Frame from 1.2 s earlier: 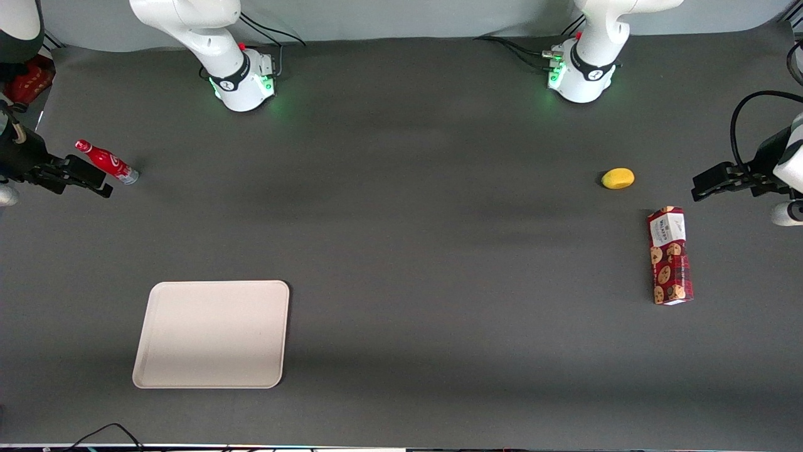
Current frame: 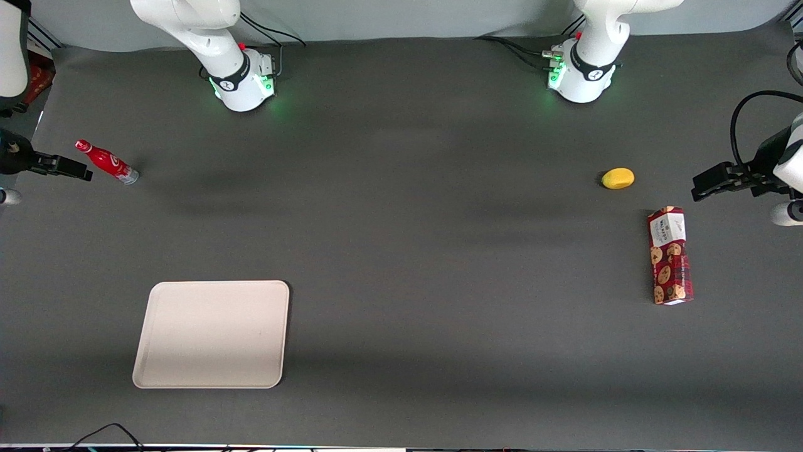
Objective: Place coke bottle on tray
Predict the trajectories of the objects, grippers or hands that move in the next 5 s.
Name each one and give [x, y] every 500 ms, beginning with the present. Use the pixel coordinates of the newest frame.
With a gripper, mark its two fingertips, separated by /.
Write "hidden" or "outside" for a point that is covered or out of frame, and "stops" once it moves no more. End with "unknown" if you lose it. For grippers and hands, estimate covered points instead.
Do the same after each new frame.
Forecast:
red coke bottle: [108, 162] [108, 162] [108, 162] [108, 162] [108, 162] [107, 162] [107, 161] [92, 158] [53, 162] [14, 188] [25, 254]
gripper: [49, 171]/[89, 177] [57, 163]/[92, 166] [66, 150]/[98, 154] [70, 148]/[102, 151] [75, 147]/[104, 150] [86, 150]/[100, 151] [88, 151]/[99, 152] [78, 147]/[90, 148] [24, 143]/[38, 144] outside outside

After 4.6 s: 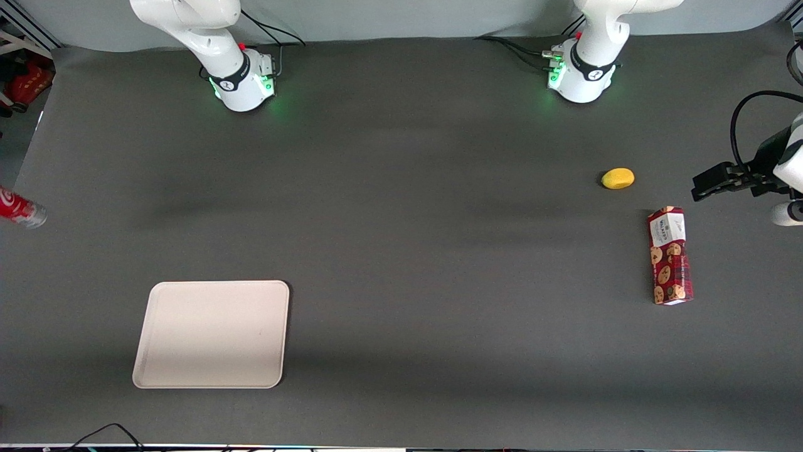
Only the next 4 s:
red coke bottle: [9, 205] [32, 274] [97, 319] [127, 337] [138, 339] stops
gripper: outside outside/[14, 263] [75, 315]/[89, 315] [105, 333]/[119, 333] [116, 335]/[129, 335] [105, 338]/[140, 337] [62, 318]/[106, 315] [43, 238]/[90, 236] [62, 179]/[109, 175]

